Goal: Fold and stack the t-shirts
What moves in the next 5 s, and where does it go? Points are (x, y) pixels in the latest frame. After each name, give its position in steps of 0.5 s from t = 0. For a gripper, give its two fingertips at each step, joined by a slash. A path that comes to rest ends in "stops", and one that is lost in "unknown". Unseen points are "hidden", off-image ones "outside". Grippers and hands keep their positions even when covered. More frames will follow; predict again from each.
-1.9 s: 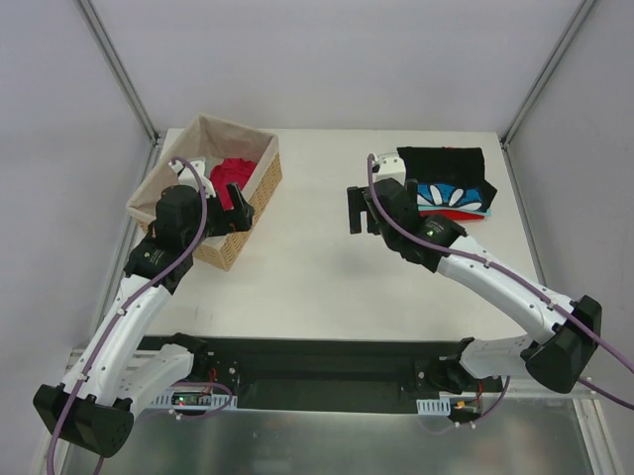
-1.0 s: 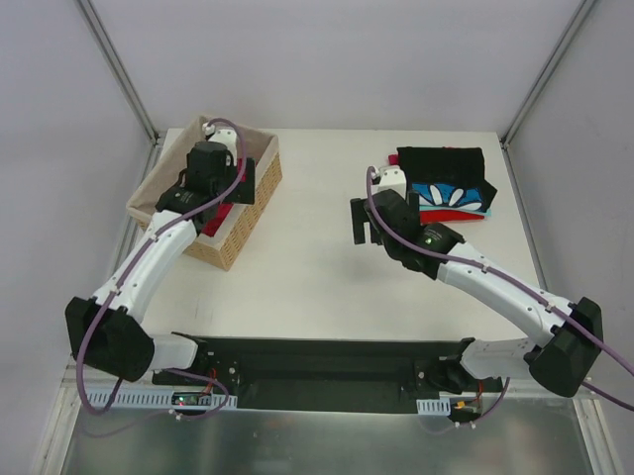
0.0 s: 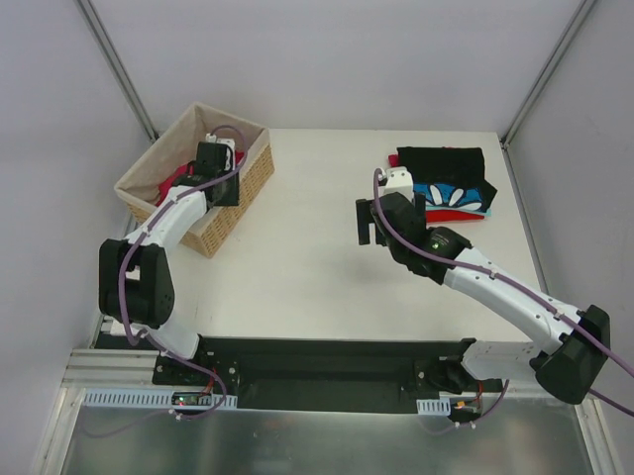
wicker basket with cloth liner: (195, 179) (183, 171) (171, 163) (159, 155) stops
pink t-shirt: (202, 182) (190, 174) (177, 166) (165, 159) stops
stack of folded t-shirts: (442, 183) (442, 183) (442, 183) (442, 183) (442, 183) (442, 183) (442, 183) (443, 182) (452, 177) (466, 169) (475, 163)
robot's left gripper: (222, 199)/(233, 199) (206, 179)/(217, 178) (189, 165)/(200, 163) (172, 158)/(203, 149) (198, 126)/(236, 120) (215, 222)/(249, 214) (216, 219)/(250, 211) (216, 218)/(250, 211) (216, 217)/(250, 210) (219, 217)/(252, 210) (220, 210)/(254, 203)
robot's right gripper: (366, 224)/(403, 219) (363, 226)/(399, 221) (361, 228)/(397, 222) (362, 225)/(398, 219) (381, 201)/(416, 200) (401, 229)/(433, 233) (399, 240)/(429, 248) (403, 220)/(431, 231) (413, 208)/(440, 220) (425, 197)/(450, 212) (431, 185)/(455, 201)

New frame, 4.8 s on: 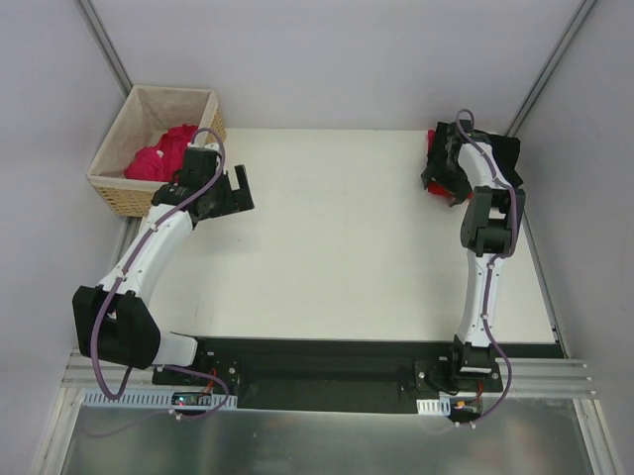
pink t-shirt: (164, 158) (164, 158) (164, 158) (164, 158) (164, 158) (164, 158) (166, 157) (166, 152) (219, 148) (289, 194) (331, 228)
robot's left gripper: (219, 210)/(253, 203) (222, 209)/(255, 202) (190, 161)/(227, 154) (140, 153)/(173, 140) (156, 179)/(185, 169) (179, 189)/(180, 188) (170, 161)/(170, 161) (162, 118)/(162, 117) (252, 97)/(252, 98) (345, 173)/(345, 174) (377, 159)/(377, 159)
robot's right gripper: (429, 189)/(453, 205) (435, 178)/(457, 195) (424, 163)/(451, 179) (373, 185)/(407, 192) (378, 203)/(414, 206) (376, 209)/(411, 210) (372, 215)/(408, 215) (366, 220)/(401, 219) (361, 223)/(397, 221) (369, 218)/(405, 217) (374, 216)/(412, 216)

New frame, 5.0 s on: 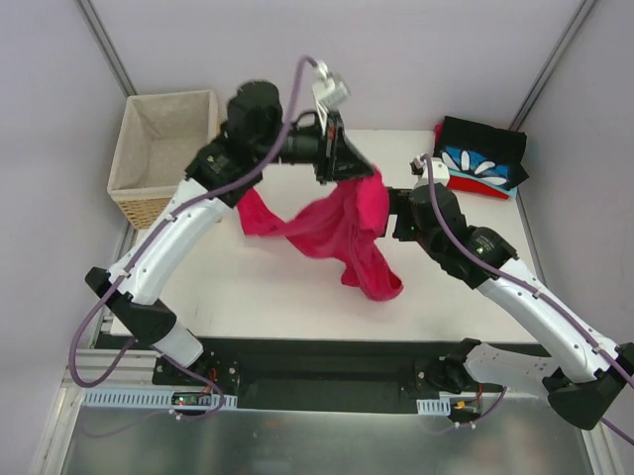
pink t-shirt: (335, 231) (338, 255) (339, 262) stops
robot's left gripper: (376, 168)/(376, 168) (305, 181)/(333, 187) (228, 182)/(263, 175) (189, 189)/(223, 176) (168, 182)/(201, 166) (168, 173)/(200, 158) (167, 175)/(198, 160) (166, 174)/(198, 158) (163, 165)/(195, 150) (164, 176)/(197, 161) (171, 214)/(204, 197)
robot's right gripper: (375, 216)/(412, 216) (378, 219)/(415, 218) (367, 222)/(404, 220) (362, 226)/(398, 223) (362, 226)/(398, 223) (361, 227)/(397, 223) (359, 229)/(395, 225) (359, 229)/(395, 225) (359, 229)/(396, 225) (360, 229)/(396, 225) (355, 233)/(391, 228)

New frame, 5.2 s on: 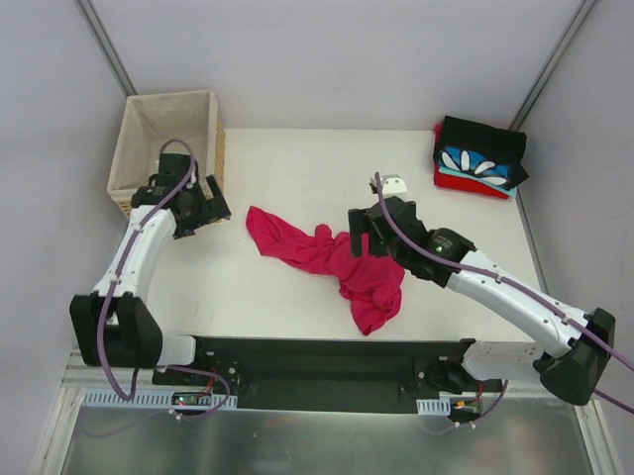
robot's left gripper: (196, 230)/(229, 216) (209, 212)/(241, 200) (181, 210)/(210, 195) (172, 201)/(203, 187) (182, 203)/(215, 189) (239, 246)/(273, 241) (248, 263)/(282, 260) (269, 248)/(293, 245) (301, 223)/(324, 221) (312, 232)/(329, 232) (319, 227)/(320, 227)
robot's right gripper: (353, 239)/(389, 233) (359, 236)/(396, 231) (359, 237)/(395, 231) (359, 238)/(395, 232) (362, 233)/(399, 227) (385, 247)/(421, 243) (377, 270)/(412, 267) (380, 269)/(415, 265) stops

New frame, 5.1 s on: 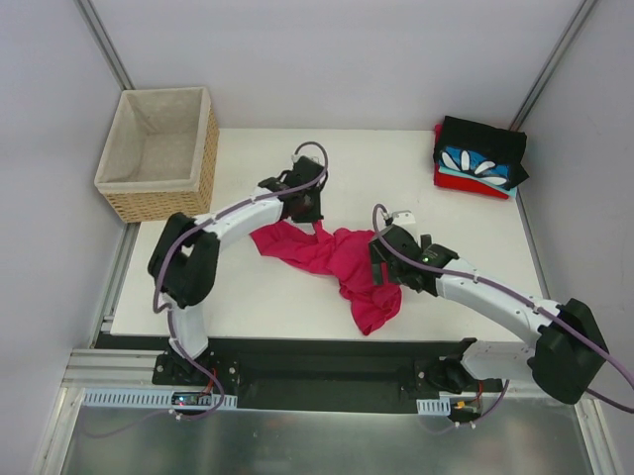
pink t-shirt: (338, 261) (330, 249) (327, 264) (328, 266) (328, 266) (326, 258) (319, 221) (313, 232) (319, 237) (330, 239) (331, 261)
robot's left gripper: (317, 219)/(317, 219) (282, 180)/(282, 180) (257, 213)/(258, 213) (256, 221)/(257, 221) (254, 222)/(255, 222) (251, 221)/(252, 221) (232, 174)/(232, 174) (118, 164)/(119, 165) (142, 159)/(142, 159) (145, 154)/(146, 154) (99, 200)/(99, 200)
robot's right gripper: (382, 273)/(417, 268) (377, 257)/(412, 253) (370, 252)/(405, 249) (331, 243)/(364, 239) (313, 249)/(342, 243) (329, 248)/(329, 248) (370, 169)/(370, 169) (520, 148)/(520, 148) (486, 156)/(486, 156) (470, 159)/(470, 159) (527, 201)/(527, 201)

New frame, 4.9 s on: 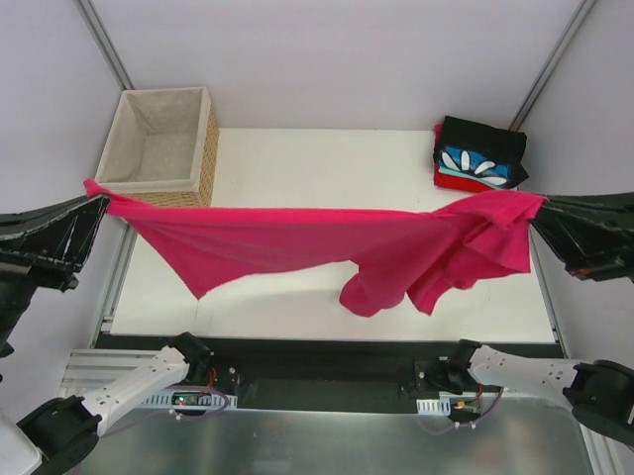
pink t-shirt: (334, 246) (323, 307) (327, 284) (332, 273) (335, 300) (338, 327) (337, 309) (333, 257) (330, 235) stops
robot's left gripper: (105, 188)/(105, 189) (61, 227)/(62, 227) (212, 202)/(213, 202) (188, 176)/(188, 176) (178, 138)/(178, 138) (103, 254)/(104, 255) (217, 180)/(218, 181) (227, 191)/(228, 191) (231, 150)/(231, 150) (212, 152)/(240, 141) (226, 187)/(255, 175)
robot's right gripper: (513, 191)/(513, 191) (569, 209)/(569, 209) (434, 181)/(434, 181) (409, 159)/(409, 159) (477, 132)/(477, 132) (582, 241)/(582, 241) (433, 158)/(433, 158) (405, 171)/(405, 171) (400, 142)/(400, 142) (386, 136)/(415, 141) (362, 189)/(395, 189)

